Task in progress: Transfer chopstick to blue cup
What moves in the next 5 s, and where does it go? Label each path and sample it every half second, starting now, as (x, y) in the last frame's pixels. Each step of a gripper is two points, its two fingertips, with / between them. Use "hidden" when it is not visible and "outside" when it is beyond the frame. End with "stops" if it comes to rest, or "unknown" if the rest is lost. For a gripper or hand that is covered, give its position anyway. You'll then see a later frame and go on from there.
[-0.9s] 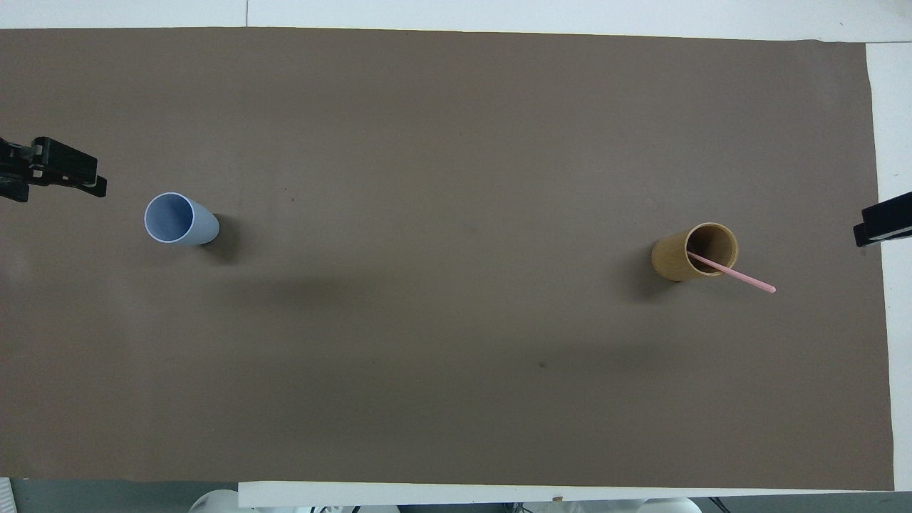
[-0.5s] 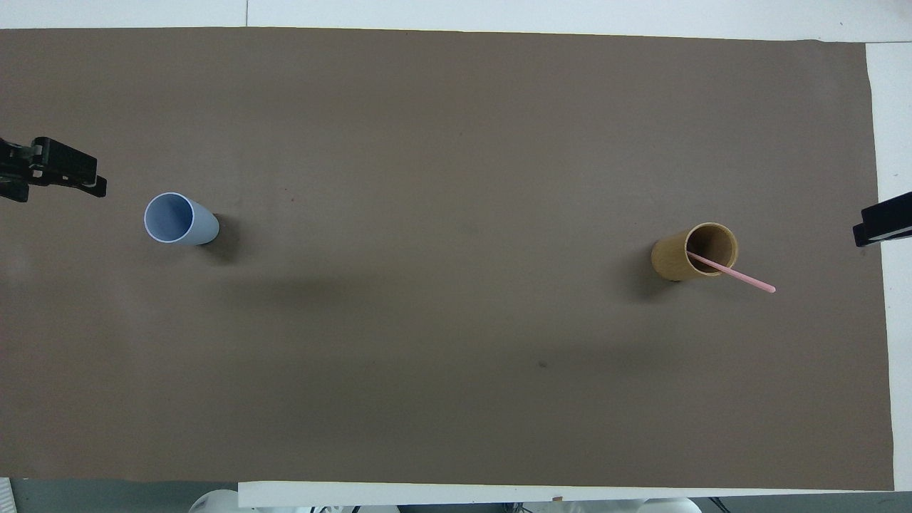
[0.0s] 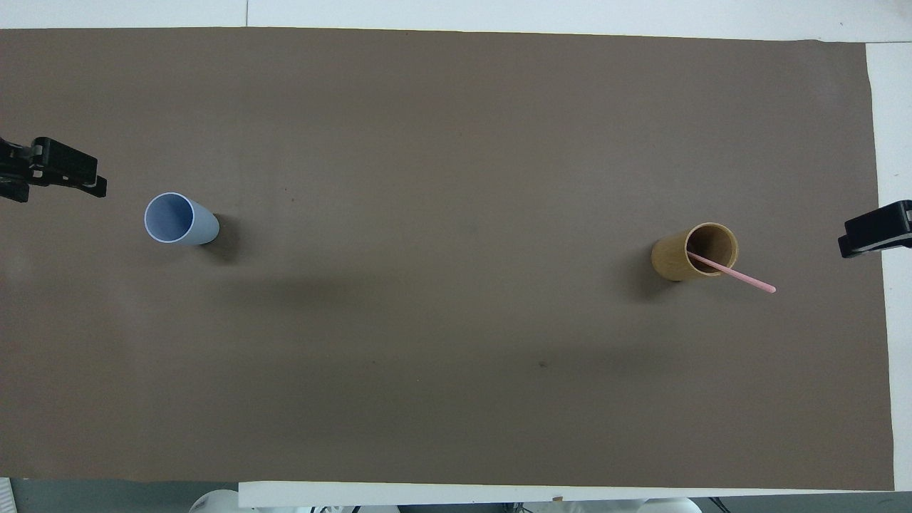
blue cup: (181, 219) (181, 219) (181, 219) (181, 219) (181, 219) (181, 219) (181, 219) (181, 219) (181, 219) (182, 219) (229, 206)
pink chopstick: (722, 268) (722, 268) (722, 268) (722, 268) (722, 268) (722, 268) (723, 268) (731, 263) (771, 247) (786, 240) (767, 242)
robot's left gripper: (95, 187)/(22, 193) (95, 187)/(22, 193) (95, 187)/(22, 193) (95, 187)/(22, 193) (95, 188)/(22, 194) (95, 188)/(22, 194) (95, 188)/(22, 194) (95, 188)/(22, 194) (130, 194)/(66, 202) (158, 223)/(115, 233) (200, 213)/(198, 213)
robot's right gripper: outside/(848, 247) (871, 241)/(793, 255) (790, 255)/(731, 274) (761, 263)/(710, 285) (755, 272)/(718, 289) (745, 280)/(722, 290) (738, 282)/(728, 287) (738, 281)/(734, 283) (787, 267)/(782, 269) (810, 259)/(804, 262) (802, 266)/(795, 270)

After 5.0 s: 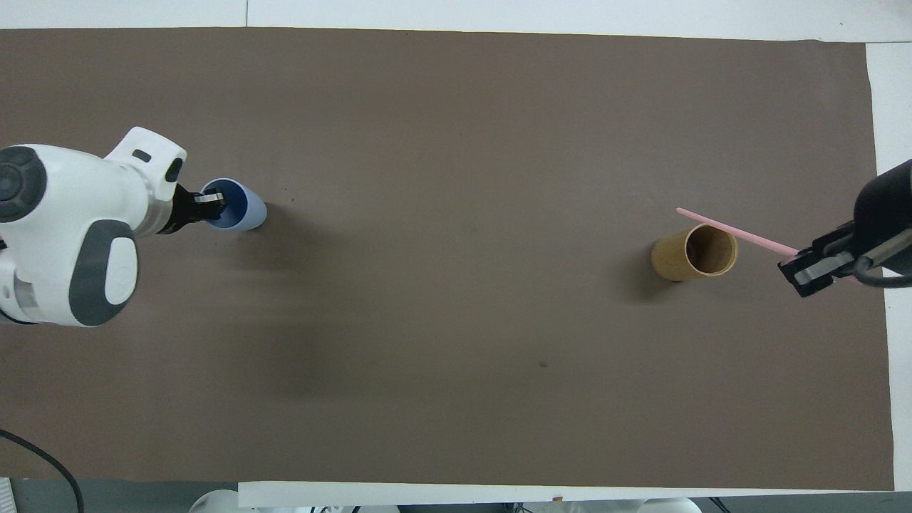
blue cup: (232, 205) (363, 243) (363, 256) (362, 271) stops
pink chopstick: (765, 242) (729, 252) (693, 272) (541, 283) (353, 308) (351, 306) hidden (348, 294) stops
robot's left gripper: (210, 211)/(207, 212) (359, 254)/(355, 256) (327, 207)/(283, 226) (81, 181)/(5, 190) (15, 186)/outside (44, 187)/outside (86, 188)/(8, 191) stops
robot's right gripper: (797, 266)/(790, 270) (751, 273)/(744, 277) (705, 298)/(697, 301) (551, 308)/(544, 307) (357, 339)/(350, 338) (359, 339)/(352, 337) (383, 338)/(355, 332) (556, 223)/(484, 207) (867, 203)/(780, 199) outside/(816, 206) outside/(832, 225)

